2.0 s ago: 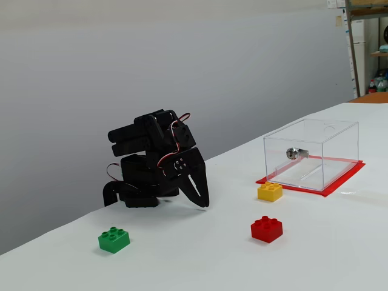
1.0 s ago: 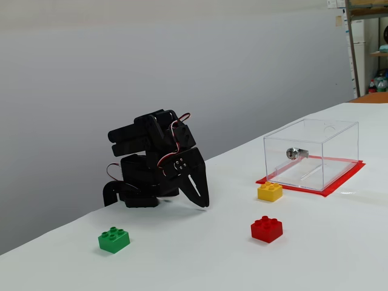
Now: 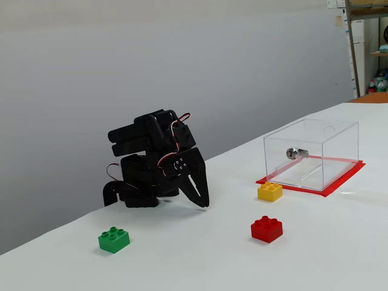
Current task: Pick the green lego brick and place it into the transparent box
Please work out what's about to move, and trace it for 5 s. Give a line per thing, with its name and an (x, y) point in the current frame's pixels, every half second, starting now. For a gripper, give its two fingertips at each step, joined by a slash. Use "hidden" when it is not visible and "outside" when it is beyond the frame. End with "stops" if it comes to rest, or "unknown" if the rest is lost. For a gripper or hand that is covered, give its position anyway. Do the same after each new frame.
gripper: (206, 205)/(206, 205) (206, 205)/(206, 205) (206, 204)/(206, 204) (208, 186)/(208, 186) (178, 187)/(178, 187) (161, 195)/(161, 195) (150, 207)/(150, 207) (135, 203)/(135, 203) (125, 208)/(125, 208) (123, 215)/(110, 214) (120, 219)/(95, 216)

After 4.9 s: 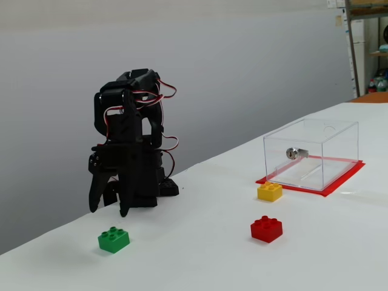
green lego brick: (114, 240) (114, 240) (114, 240) (114, 240) (115, 241) (117, 218) (135, 160) (166, 131) (200, 112) (232, 97) (258, 99)
gripper: (120, 216)/(95, 213) (123, 233)/(98, 228) (129, 239)/(104, 232) (127, 243)/(101, 237) (125, 245)/(112, 242) (119, 234)/(106, 232) (147, 171)/(128, 176) (173, 137)/(152, 142) (221, 99)/(208, 103) (238, 107)/(236, 110) (255, 106)/(258, 109)

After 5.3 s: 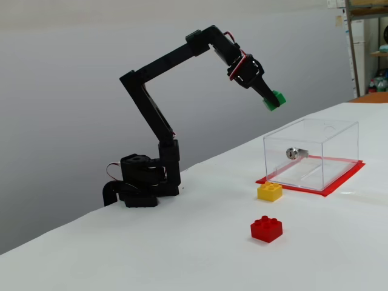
green lego brick: (274, 101) (287, 122) (300, 144) (313, 161) (321, 160) stops
gripper: (266, 107)/(271, 110) (285, 114)/(291, 117) (289, 113)/(295, 115) (288, 113)/(301, 117) (287, 113)/(300, 118) (283, 102)/(285, 103) (253, 99)/(253, 99) (224, 106)/(224, 106) (209, 114)/(209, 114) (221, 135)/(221, 135) (233, 181)/(233, 181)

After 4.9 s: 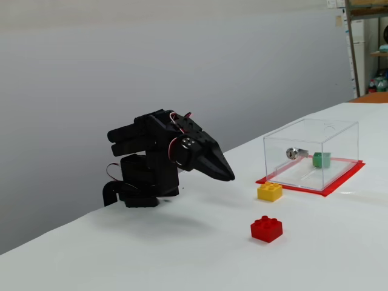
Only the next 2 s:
gripper: (233, 178)/(233, 178) (231, 191)/(231, 191) (207, 204)/(207, 204) stops

